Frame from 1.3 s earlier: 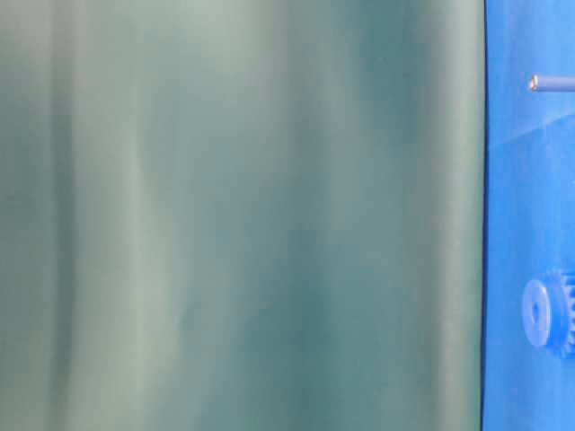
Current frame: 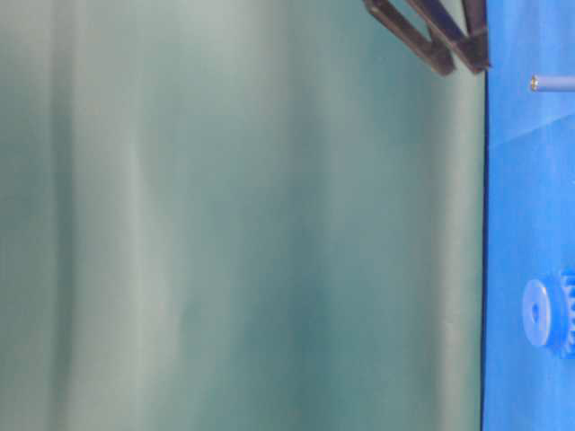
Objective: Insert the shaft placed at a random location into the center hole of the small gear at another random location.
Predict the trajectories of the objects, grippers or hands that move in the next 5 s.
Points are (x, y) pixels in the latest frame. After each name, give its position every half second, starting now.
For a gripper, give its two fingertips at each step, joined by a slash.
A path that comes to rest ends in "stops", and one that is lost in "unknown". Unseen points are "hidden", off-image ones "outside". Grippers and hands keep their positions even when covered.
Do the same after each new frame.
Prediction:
metal shaft: (566, 84) (566, 84) (566, 84) (507, 90) (471, 100) (451, 195) (434, 289) (467, 315) (497, 317) (476, 319) (473, 319)
black robot gripper: (482, 70)/(448, 73) (549, 93)/(512, 92) (549, 98)/(534, 97) (482, 104)/(474, 103) (445, 114)/(439, 112) (427, 208)/(422, 207) (413, 303)/(408, 301) (446, 332)/(441, 329) (476, 337)/(471, 334) (455, 338)/(450, 335) (451, 337)/(446, 334)

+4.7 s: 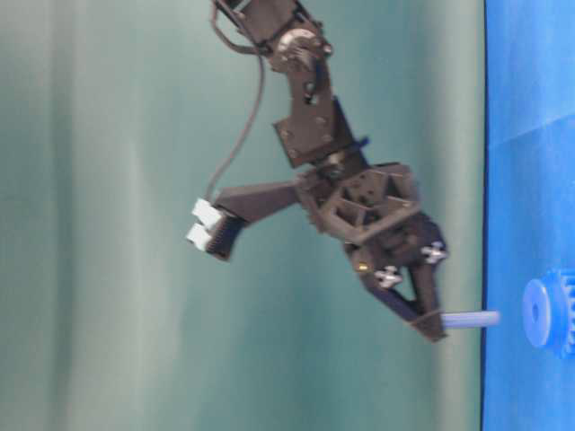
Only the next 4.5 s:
metal shaft: (462, 320) (479, 319) (497, 318) (481, 315) (482, 313) (519, 312) (555, 311) (557, 310) stops
black robot gripper: (440, 338)/(435, 335) (457, 337)/(452, 334) (474, 336)/(469, 333) (459, 333)/(454, 330) (460, 330)/(456, 327) (495, 328)/(490, 326) (530, 327)/(524, 324) (497, 328)/(490, 324) (464, 330)/(455, 323) (444, 330)/(434, 323)

